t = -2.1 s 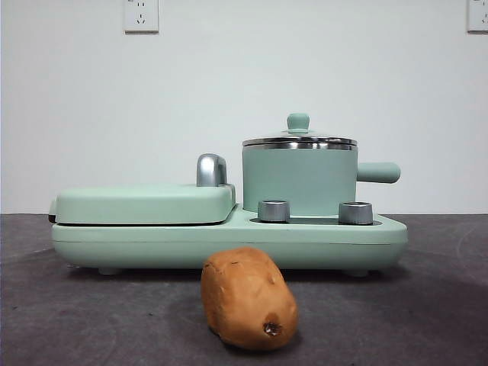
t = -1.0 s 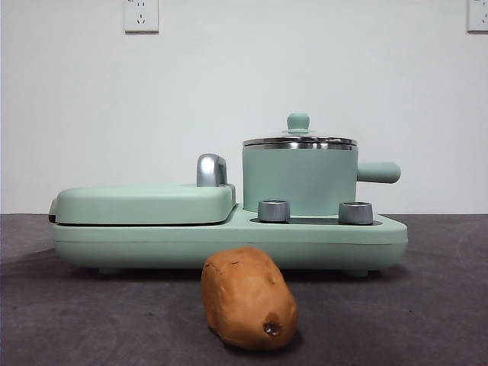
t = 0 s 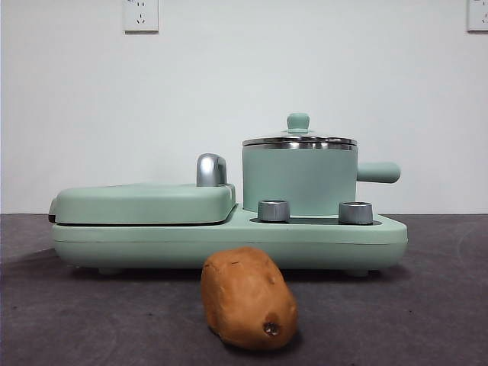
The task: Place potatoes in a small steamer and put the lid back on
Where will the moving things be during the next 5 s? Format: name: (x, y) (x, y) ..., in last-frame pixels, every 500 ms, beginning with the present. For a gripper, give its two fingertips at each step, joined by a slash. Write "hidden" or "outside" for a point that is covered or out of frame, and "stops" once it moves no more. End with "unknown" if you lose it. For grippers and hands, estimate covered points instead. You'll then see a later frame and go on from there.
glass lid with green knob: (300, 133) (300, 133) (300, 133) (300, 133) (300, 133) (298, 125) (287, 76) (238, 33) (187, 20) (139, 16) (124, 16)
left gripper: outside (167, 26)/(204, 2) (237, 72)/(286, 35) (274, 120)/(326, 108) (279, 133)/(324, 125) (286, 119)/(310, 117) (275, 65)/(299, 62) (227, 19)/(250, 17) (176, 5)/(200, 4) (129, 1)/(153, 1) (115, 0)/(139, 0)
right gripper: outside outside outside outside outside outside outside (404, 0)/(451, 31) (324, 73)/(393, 97) (215, 171)/(313, 186) (192, 262)/(295, 257)

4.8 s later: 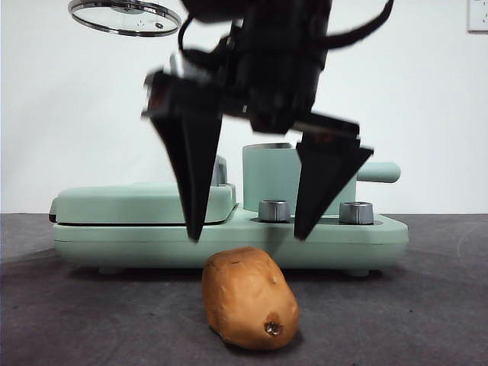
brown potato: (249, 299) (249, 299) (248, 293) (227, 168) (262, 70) (300, 109) (301, 153) (301, 160) hidden hidden hidden
glass lid with green knob: (125, 15) (122, 16) (121, 16) (116, 16) (98, 18) (99, 18) (101, 17) (104, 18) (117, 24) (158, 25) (217, 30)
left gripper: (116, 0)/(140, 0) (114, 0)/(137, 0) (113, 0)/(136, 0) (108, 0)/(131, 0) (90, 2)/(114, 4) (91, 2)/(114, 4) (93, 2)/(117, 3) (96, 4)/(119, 5) (109, 10)/(133, 11) (148, 10)/(172, 10) (205, 13)/(230, 13)
right gripper: (194, 242)/(300, 240) (188, 297)/(288, 285) (211, 292)/(272, 273) (196, 163)/(251, 153) (242, 62)/(283, 62) (283, 104)/(317, 103) (285, 146)/(319, 146) (286, 128)/(324, 132) (285, 88)/(332, 98) outside outside

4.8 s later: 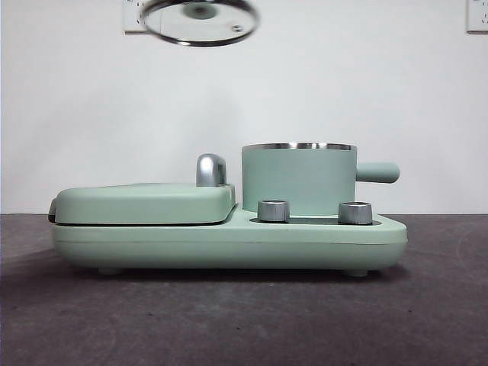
glass lid with green knob: (200, 18) (247, 51) (293, 84) (292, 111) (292, 129) (295, 131) (298, 132) (300, 131) (300, 131) (300, 131) (300, 122)
left gripper: (188, 0)/(213, 0) (234, 37)/(259, 35) (279, 73)/(304, 69) (280, 102)/(304, 99) (280, 123)/(303, 120) (283, 126)/(306, 124) (287, 126)/(310, 125) (289, 126)/(313, 124) (290, 126)/(313, 124) (289, 125)/(312, 124) (289, 113)/(312, 111)

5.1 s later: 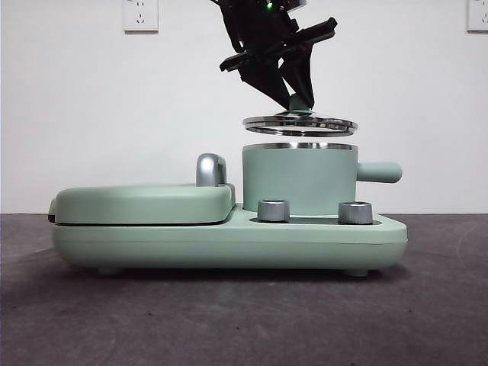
glass lid with green knob: (300, 120) (300, 127) (300, 133) stops
left gripper: (289, 110)/(313, 108) (288, 118)/(311, 116) (288, 128)/(312, 126) outside outside outside outside outside outside outside outside

